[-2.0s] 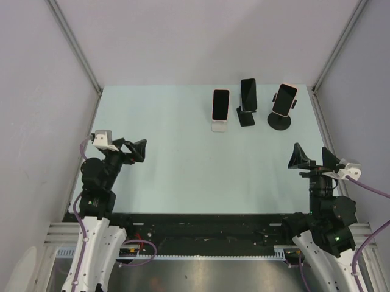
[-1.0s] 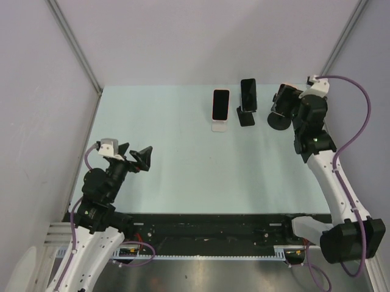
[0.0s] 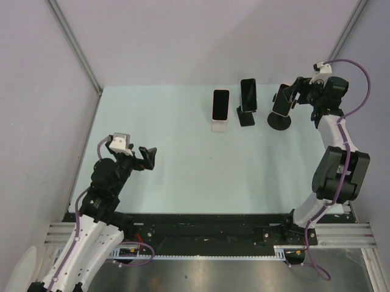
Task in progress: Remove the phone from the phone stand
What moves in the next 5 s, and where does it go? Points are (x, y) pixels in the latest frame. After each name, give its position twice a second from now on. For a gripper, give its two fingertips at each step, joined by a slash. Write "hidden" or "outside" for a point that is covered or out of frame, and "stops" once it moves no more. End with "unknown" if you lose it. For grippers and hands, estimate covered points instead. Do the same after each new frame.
pink-cased phone: (285, 100) (281, 103) (239, 118) (207, 136) (197, 142) (198, 141) (199, 141) (199, 141) (199, 141) (198, 142) (197, 144)
black round-base phone stand: (281, 113) (279, 118) (244, 131) (215, 147) (205, 154) (206, 154) (206, 154) (206, 154) (207, 156) (206, 159) (205, 163)
robot's left gripper: (134, 144)/(155, 148) (134, 144)/(155, 148) (133, 144)/(155, 148) (136, 143)/(157, 148) (140, 144)/(161, 150) (160, 140)/(180, 146) (183, 132)/(206, 137) (190, 133)/(212, 138) (199, 136)/(205, 138) (198, 139)/(199, 141) (196, 145)/(198, 146)
robot's right gripper: (284, 90)/(298, 89) (285, 95)/(287, 95) (246, 112)/(248, 111) (197, 139)/(199, 138) (197, 138)/(201, 136) (197, 128)/(218, 121) (240, 125)/(261, 125) (236, 133)/(255, 132) (227, 138)/(246, 133) (214, 149)/(230, 138) (202, 159)/(213, 146)

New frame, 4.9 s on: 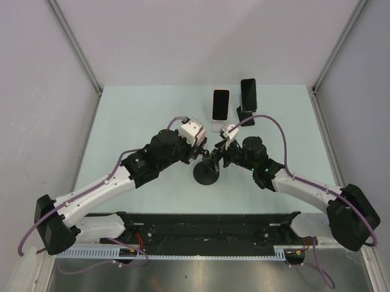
robot's left gripper: (196, 144)/(198, 146) (198, 146)/(199, 147) (194, 140)/(205, 148) (191, 144)/(199, 148) (194, 139)/(200, 142) (196, 140)/(198, 141) (199, 143)/(201, 144) (199, 145)/(200, 146) (195, 149)/(197, 150) (191, 148)/(193, 149) (190, 146)/(191, 146)
robot's right gripper: (203, 158)/(214, 145) (200, 162)/(206, 155) (199, 163)/(201, 160) (199, 163)/(201, 160) (199, 163)/(201, 160) (198, 164)/(201, 159) (195, 162)/(200, 156) (195, 161)/(199, 156) stops

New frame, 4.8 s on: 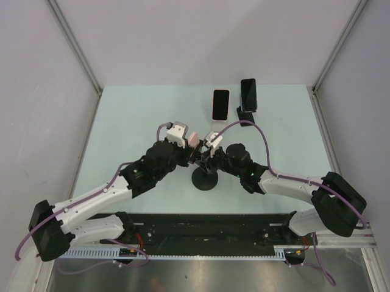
robot's left gripper: (190, 146)/(192, 147) (189, 146)/(191, 146) (188, 145)/(190, 145) (189, 147)/(191, 148) (176, 142)/(192, 148) (184, 137)/(199, 143) (189, 135)/(200, 139) (197, 139)/(199, 140) (195, 147)/(197, 148) (193, 146)/(195, 147) (191, 147)/(193, 147)

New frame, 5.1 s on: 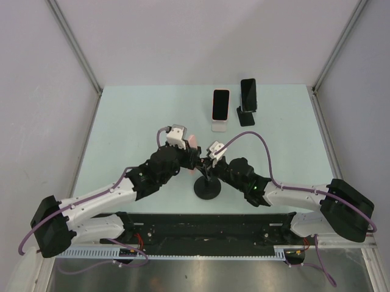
pink-cased phone: (193, 154) (189, 150) (173, 145) (182, 151) (183, 152) (183, 152) (176, 152) (162, 146) (161, 146) (163, 143) (167, 142)
black round-base phone stand: (205, 174) (203, 170) (181, 164) (191, 171) (192, 171) (193, 171) (198, 170) (198, 165) (197, 160) stops
robot's left gripper: (191, 146)/(193, 147) (189, 143)/(191, 144) (174, 140)/(176, 141) (184, 147)/(186, 148) (185, 148)/(188, 149) (185, 148)/(187, 150) (181, 148)/(183, 149) (163, 139)/(165, 140) (160, 140)/(162, 140) (160, 134)/(162, 133) (165, 135)/(166, 134)
robot's right gripper: (197, 163)/(202, 159) (198, 163)/(201, 158) (208, 159)/(211, 156) (190, 168)/(199, 153) (185, 166)/(187, 160) (187, 167)/(189, 162) (192, 165)/(194, 160) (191, 158)/(194, 153) (188, 152)/(196, 140) (188, 152)/(200, 132) (169, 172)/(180, 149)

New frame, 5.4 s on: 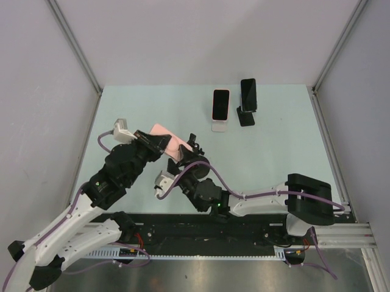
pink-cased phone: (171, 142) (181, 135) (195, 122) (235, 110) (276, 129) (292, 142) (297, 144) (300, 146) (302, 149) stops
robot's left gripper: (168, 136)/(169, 135) (168, 139)/(171, 136) (148, 129)/(160, 121) (137, 120)/(159, 123) (141, 120)/(165, 126) (133, 127)/(157, 131) (130, 129)/(154, 132) (129, 128)/(153, 131) (129, 128)/(153, 131) (129, 128)/(153, 131) (150, 130)/(172, 139)
robot's right gripper: (170, 158)/(180, 145) (178, 149)/(179, 148) (187, 143)/(188, 142) (244, 117)/(246, 116) (282, 136)/(284, 136) (290, 148)/(291, 149) (297, 147)/(298, 148) (301, 152)/(306, 156) (305, 149)/(319, 158) (292, 146)/(311, 148) (251, 136)/(270, 132)

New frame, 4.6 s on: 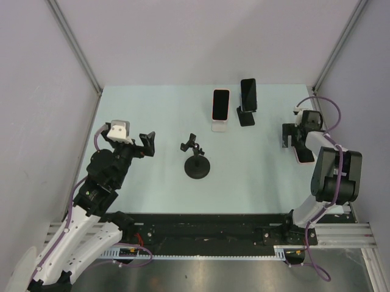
black round-base phone stand: (196, 158) (196, 158) (196, 158) (196, 158) (195, 157) (181, 148) (150, 131) (122, 117) (113, 114) stops
robot's left gripper: (130, 128)/(154, 132) (162, 133)/(181, 145) (182, 137)/(194, 154) (188, 140)/(193, 158) (191, 148)/(193, 153) (184, 146)/(187, 150) (135, 120)/(141, 120) (109, 107)/(113, 105) (101, 108)/(106, 106) (93, 106)/(109, 95) (96, 104)/(116, 92)
robot's right gripper: (285, 144)/(306, 144) (241, 137)/(260, 132) (233, 142)/(252, 135) (239, 147)/(258, 139) (239, 149)/(258, 140) (239, 149)/(258, 141) (239, 149)/(258, 141) (239, 149)/(258, 140) (239, 149)/(258, 140) (239, 148)/(259, 140) (248, 139)/(268, 137)

